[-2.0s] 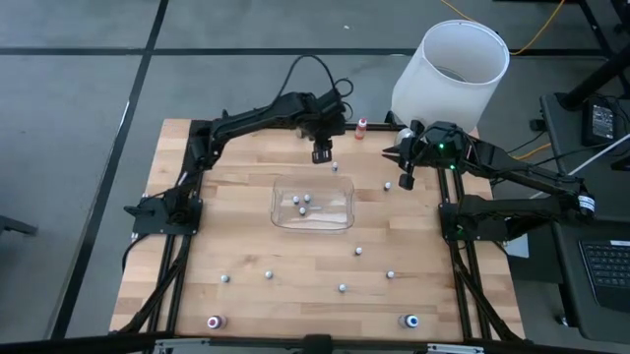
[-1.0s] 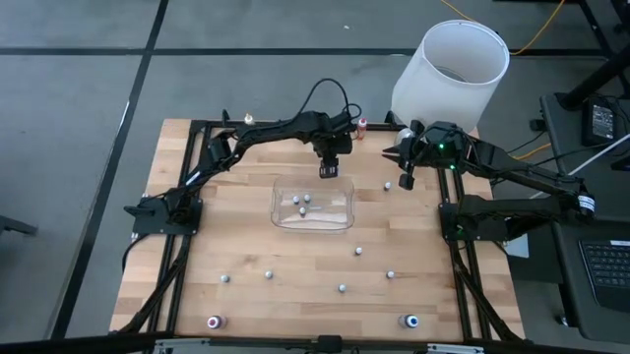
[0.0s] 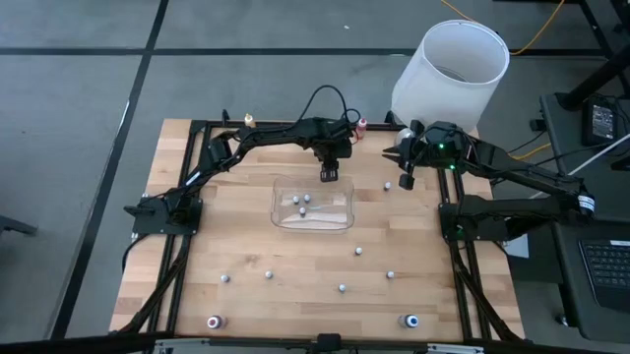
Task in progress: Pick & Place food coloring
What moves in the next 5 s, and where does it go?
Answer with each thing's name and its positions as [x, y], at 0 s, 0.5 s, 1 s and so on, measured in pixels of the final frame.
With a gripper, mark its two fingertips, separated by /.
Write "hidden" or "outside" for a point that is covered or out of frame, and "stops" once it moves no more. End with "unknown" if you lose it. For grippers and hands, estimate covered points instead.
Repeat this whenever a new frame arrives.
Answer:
small white-capped food coloring bottle: hidden hidden hidden [313, 168] [305, 188] [297, 214] [294, 208] stops
robot's left gripper: [336, 162]/[336, 167] [336, 163]/[336, 166] [338, 144]/[338, 147] [316, 157]/[315, 160] [298, 195]/[297, 198] [295, 212]/[294, 215] [294, 205]/[294, 208] stops

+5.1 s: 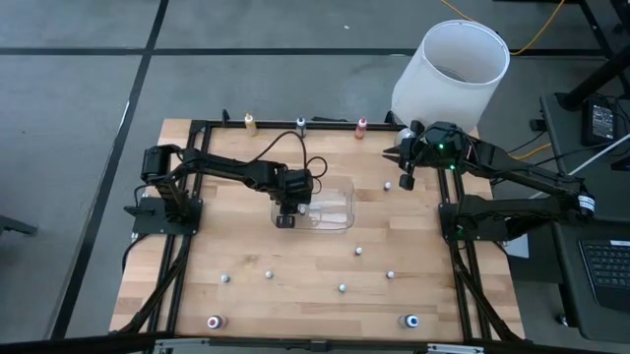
small white-capped food coloring bottle: [225, 278] [225, 278] [225, 278] [225, 278] [225, 278] hidden hidden hidden hidden [236, 251] [249, 216]
robot's left gripper: [298, 205]/[297, 210] [295, 199]/[294, 205] [282, 186]/[282, 193] [238, 219]/[237, 226] [225, 250]/[227, 256] [218, 266]/[224, 278] [223, 271]/[228, 283] [226, 274]/[228, 280] [229, 280]/[231, 284] [236, 257]/[236, 261] [256, 210]/[256, 215]

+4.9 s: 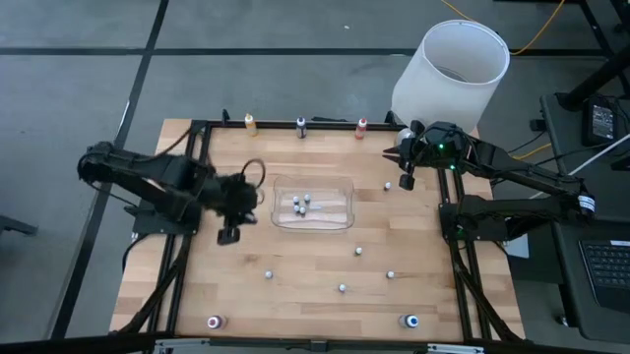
robot's left gripper: [253, 217]/[253, 222] [273, 198]/[272, 202] [290, 193]/[289, 197] [291, 198]/[290, 202] [289, 202]/[289, 206] [290, 203]/[290, 207] [289, 204]/[289, 208] [289, 204]/[288, 209] [289, 204]/[288, 210] [290, 204]/[289, 210] [295, 197]/[295, 203]

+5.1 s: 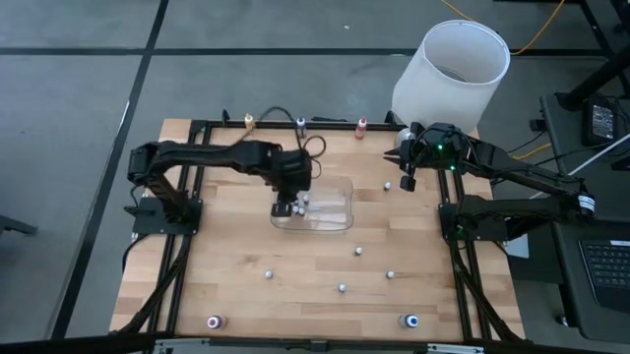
small white-capped food coloring bottle: [269, 274] [269, 274] [269, 274] [269, 274] hidden hidden hidden hidden [272, 191] hidden hidden
robot's left gripper: [298, 193]/[297, 199] [272, 222]/[270, 229] [257, 254]/[256, 262] [267, 258]/[267, 273] [269, 267]/[270, 282] [271, 270]/[272, 280] [270, 273]/[270, 277] [265, 220]/[266, 225] [278, 188]/[278, 193] [302, 181]/[302, 186] [310, 201]/[310, 206]

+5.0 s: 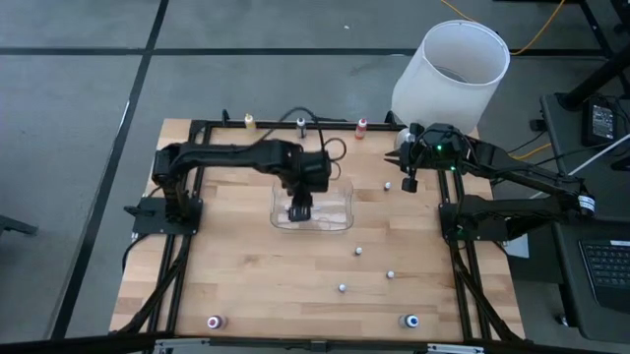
robot's left gripper: [310, 201]/[310, 206] [307, 211]/[307, 215] [303, 214]/[303, 218] [302, 215]/[302, 219] [303, 217]/[303, 221] [303, 217]/[302, 222] [302, 217]/[302, 224] [303, 214]/[302, 221] [303, 188]/[303, 196] [275, 163]/[278, 171] [262, 159]/[266, 167]
robot's right gripper: [385, 159]/[385, 155] [383, 160]/[384, 156] [379, 164]/[380, 160] [379, 165]/[379, 161] [379, 165]/[379, 161] [379, 165]/[379, 161] [379, 165]/[379, 161] [379, 165]/[379, 161] [379, 165]/[379, 161] [379, 164]/[379, 161] [379, 173]/[379, 170]

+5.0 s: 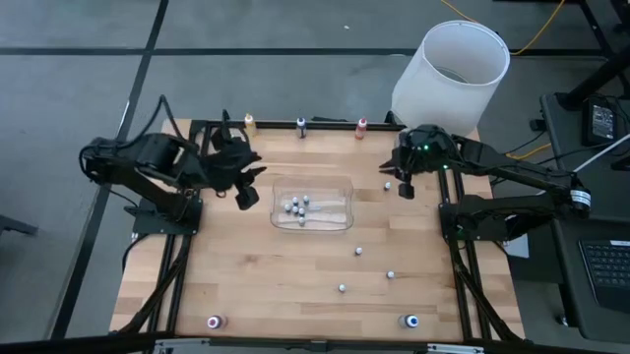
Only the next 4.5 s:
small white-capped food coloring bottle: [387, 186] hidden hidden hidden hidden hidden hidden hidden hidden [364, 175]
robot's left gripper: [262, 159]/[266, 167] [249, 157]/[253, 166] [223, 142]/[227, 150] stops
robot's right gripper: [379, 173]/[379, 170] [387, 176]/[393, 164] [382, 185]/[391, 174] [384, 188]/[393, 177] [385, 187]/[392, 178] [387, 184]/[391, 179] [387, 182]/[388, 182] [382, 180]/[383, 180] [380, 180]/[380, 180] [373, 169]/[373, 168]

